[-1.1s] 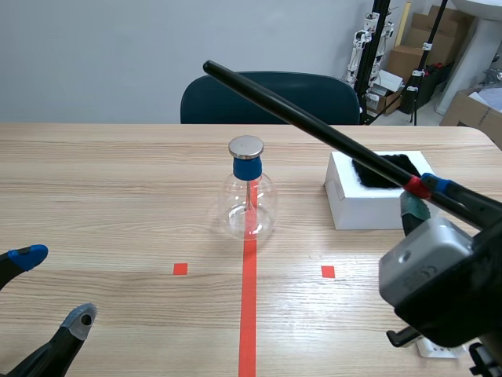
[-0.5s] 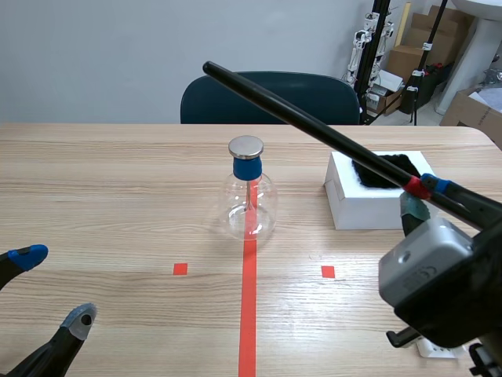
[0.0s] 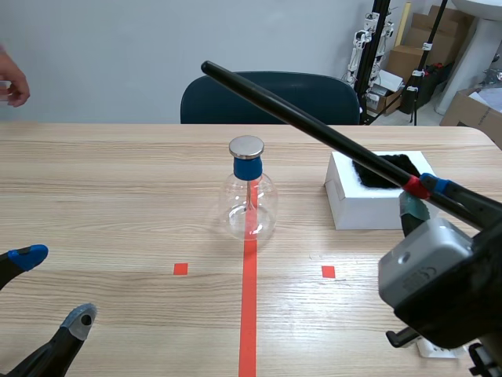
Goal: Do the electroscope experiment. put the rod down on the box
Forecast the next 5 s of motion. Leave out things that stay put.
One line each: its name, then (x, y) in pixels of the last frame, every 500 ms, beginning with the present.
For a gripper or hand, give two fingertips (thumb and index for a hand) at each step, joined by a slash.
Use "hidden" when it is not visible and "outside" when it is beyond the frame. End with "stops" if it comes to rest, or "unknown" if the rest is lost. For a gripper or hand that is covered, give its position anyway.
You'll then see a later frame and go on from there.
black rod with red band: (346, 146) (347, 157) (330, 201) (338, 251) (342, 283) (327, 281) (318, 271) (321, 269) (323, 284) (324, 300) (326, 310)
human hand: (9, 91)/(14, 106) (54, 93)/(61, 97) (47, 100)/(54, 105) outside outside outside outside outside outside outside outside
robot's right gripper: (412, 191)/(424, 181) (410, 199)/(421, 189) (385, 214)/(388, 203) (398, 261)/(398, 250) (413, 288)/(409, 276) (387, 289)/(386, 278) (380, 275)/(380, 264) (379, 282)/(379, 270) (373, 306)/(371, 294) (371, 310)/(368, 298) (373, 314)/(371, 302)

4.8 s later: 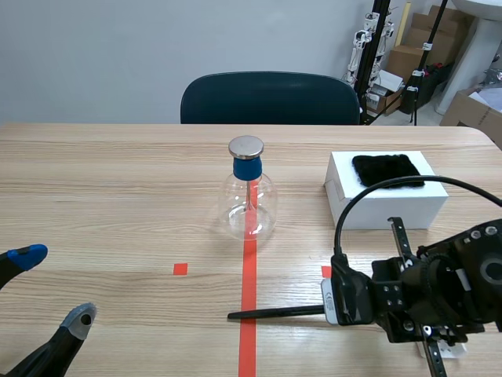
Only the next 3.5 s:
robot's right gripper: (372, 312)/(370, 300) (371, 325)/(366, 294) (360, 323)/(360, 256) stops

